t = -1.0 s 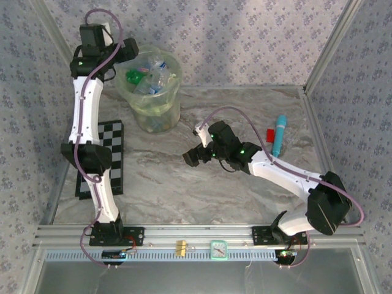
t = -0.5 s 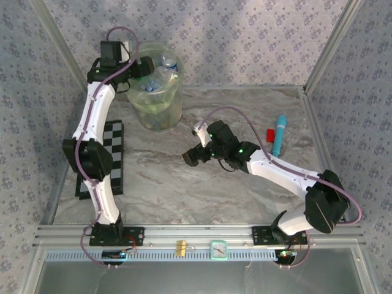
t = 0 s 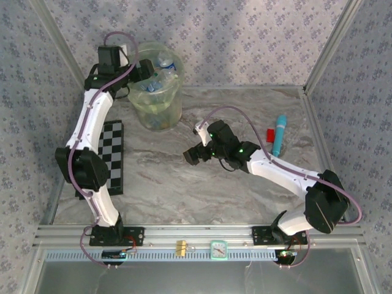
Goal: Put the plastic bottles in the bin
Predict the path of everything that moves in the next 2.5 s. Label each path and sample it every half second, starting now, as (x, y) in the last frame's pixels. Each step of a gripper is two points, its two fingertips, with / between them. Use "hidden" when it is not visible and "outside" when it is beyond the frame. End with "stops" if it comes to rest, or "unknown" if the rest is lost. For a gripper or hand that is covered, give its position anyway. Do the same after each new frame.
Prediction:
robot's left gripper: (129, 74)/(149, 67) (104, 103)/(126, 94) (107, 139)/(129, 134) (114, 137)/(136, 138) (107, 147)/(128, 145) (109, 142)/(130, 140)
robot's right gripper: (187, 152)/(204, 139) (219, 134)/(240, 128) (265, 136)/(287, 139) stops

